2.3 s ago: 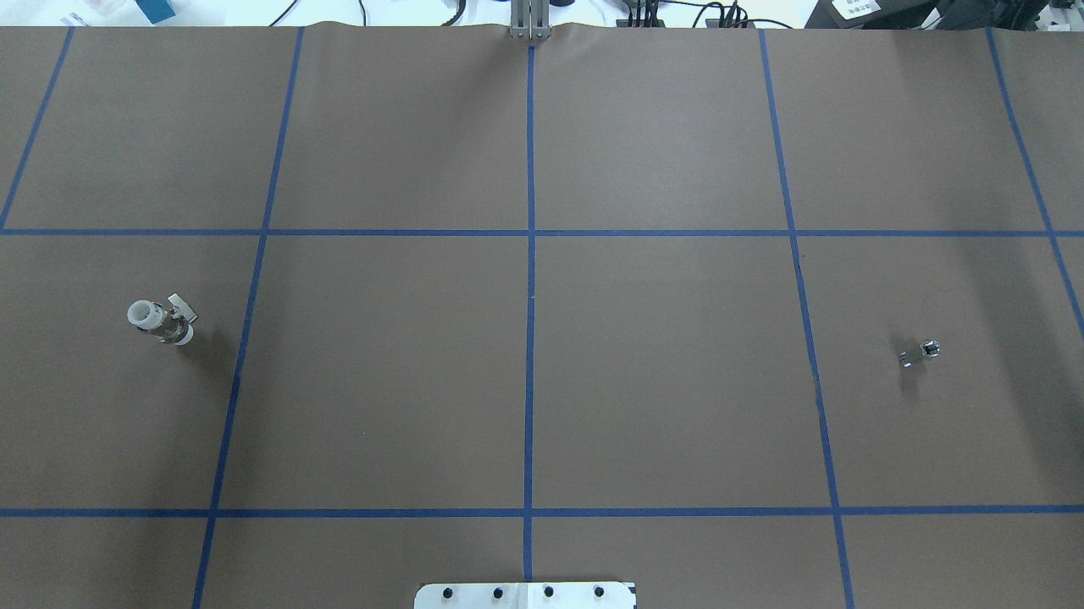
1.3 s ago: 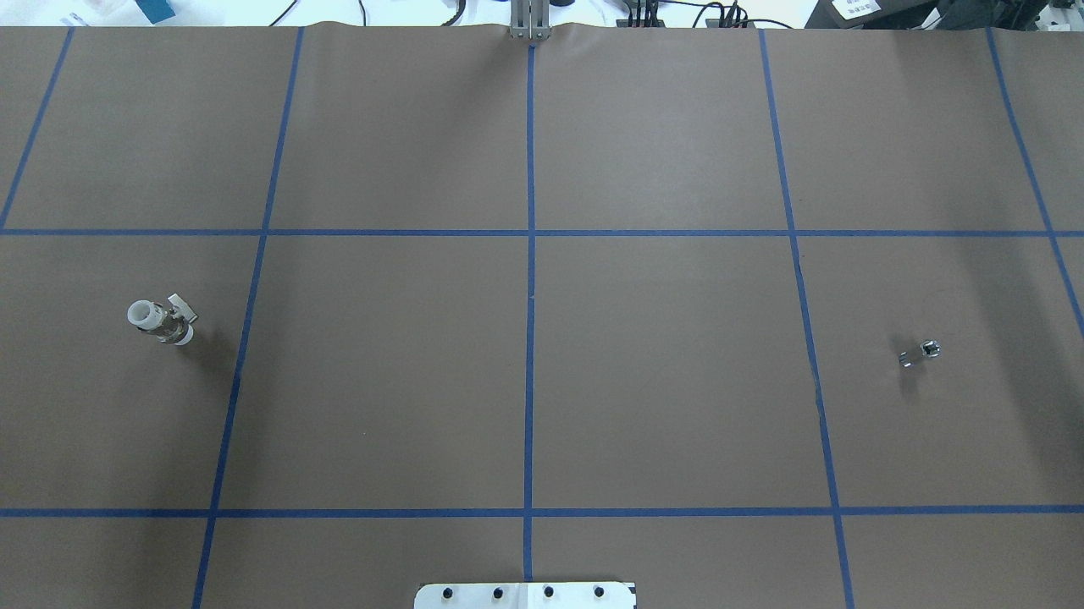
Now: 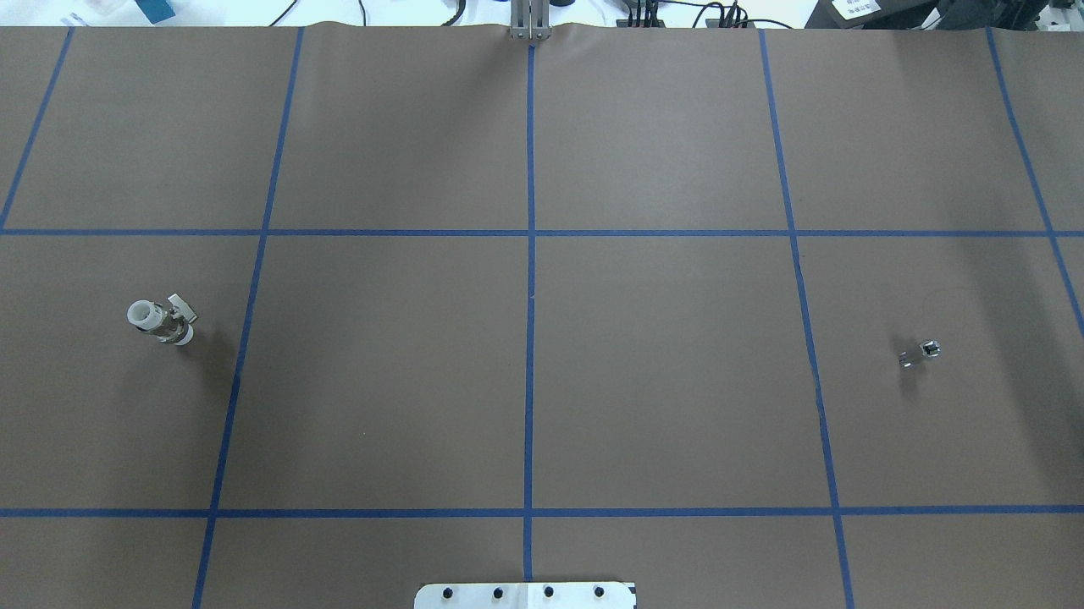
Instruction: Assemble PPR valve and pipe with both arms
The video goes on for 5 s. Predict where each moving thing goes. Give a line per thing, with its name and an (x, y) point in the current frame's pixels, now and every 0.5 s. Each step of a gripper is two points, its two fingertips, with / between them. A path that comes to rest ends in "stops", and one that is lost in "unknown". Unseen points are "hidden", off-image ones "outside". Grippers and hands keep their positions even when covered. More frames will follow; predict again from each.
white PPR valve: (163, 321) (163, 321) (163, 321) (163, 321) (163, 321) (165, 319) (219, 313) (347, 314) (473, 314) (515, 308) (537, 303)
robot's left gripper: outside outside/(48, 235) (96, 289)/(147, 309) (122, 313)/(177, 332) (136, 313)/(185, 330) (152, 318)/(178, 327) (186, 299)/(214, 307) (311, 291)/(344, 292) (455, 315)/(487, 310) (524, 308)/(555, 303) (521, 304)/(552, 300)

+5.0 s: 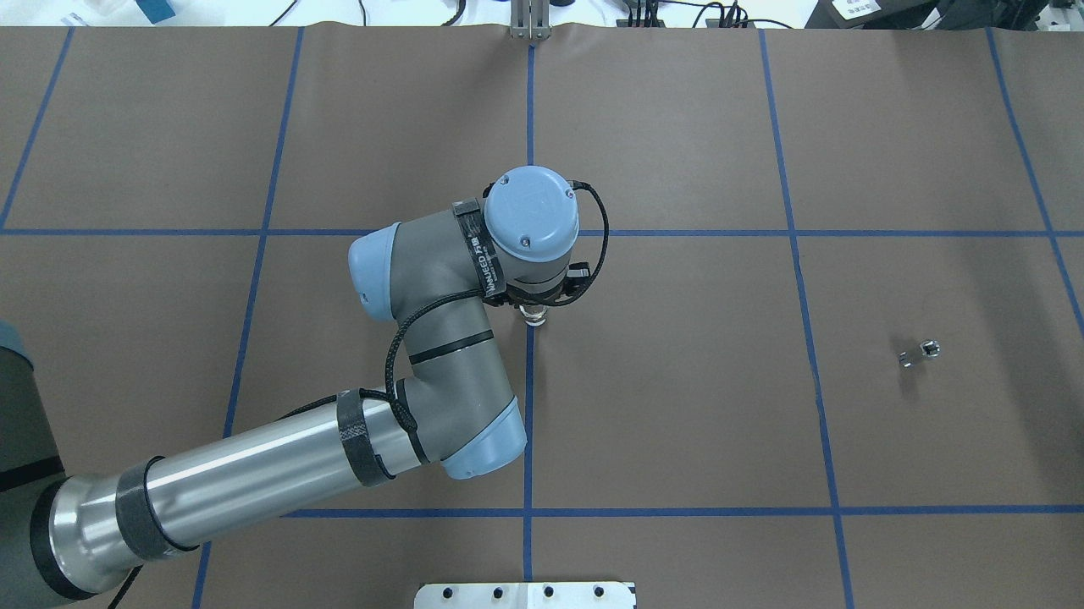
robot's left gripper: (522, 304)/(552, 300) (513, 300)/(568, 297) (450, 256)/(521, 261) (258, 200)/(325, 224) outside/(23, 171) outside outside outside outside stops
robot's right gripper: outside outside outside outside outside (1048, 235)/outside (960, 291)/(1029, 293) (915, 320)/(976, 322) (904, 335)/(955, 335) (901, 349)/(939, 348) (904, 355)/(936, 354)

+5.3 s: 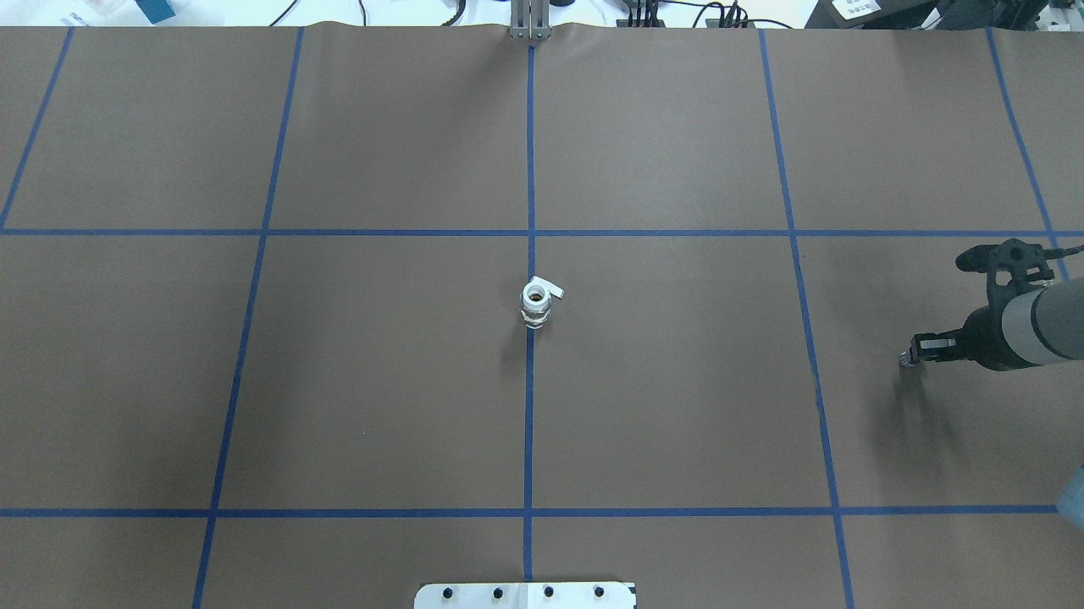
small chrome pipe fitting: (920, 354) (911, 349) (879, 311) (793, 266) (679, 249) (578, 259) (539, 275) (532, 285) (531, 290) stops
robot's right gripper: (907, 355)/(934, 354) (905, 352)/(923, 351) (881, 317)/(899, 317) (792, 254)/(812, 255) (662, 243)/(684, 248) (564, 253)/(584, 263) (531, 267)/(549, 277) (526, 280)/(545, 289) stops

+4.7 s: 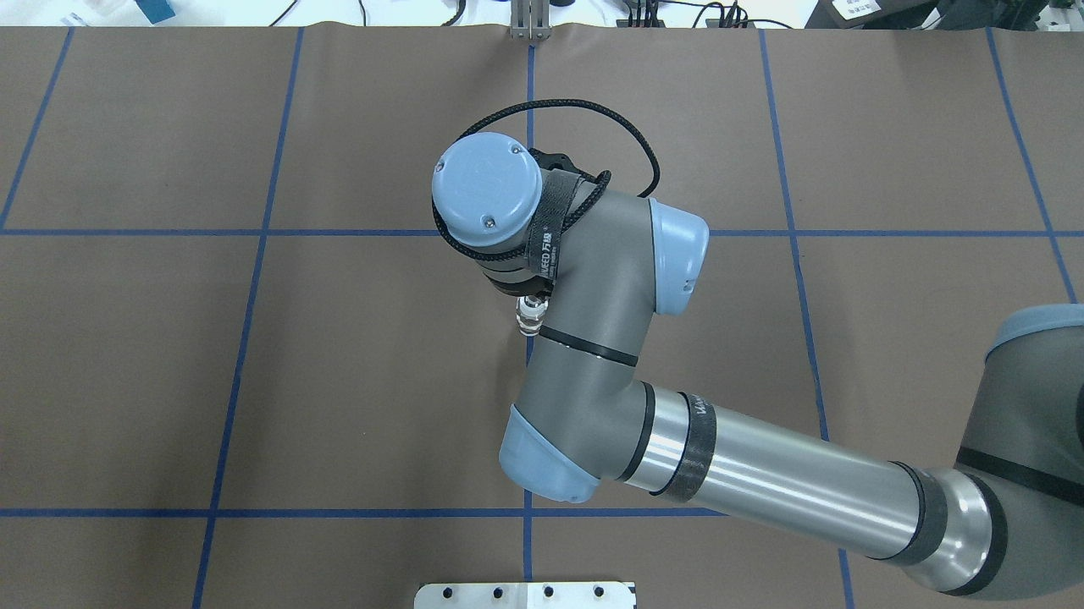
robot's right gripper: (524, 286)/(541, 295) (518, 282)/(549, 298) (498, 265)/(562, 295) (536, 188)/(605, 216) (709, 93)/(784, 109) (952, 94)/(1027, 89) outside outside outside outside outside

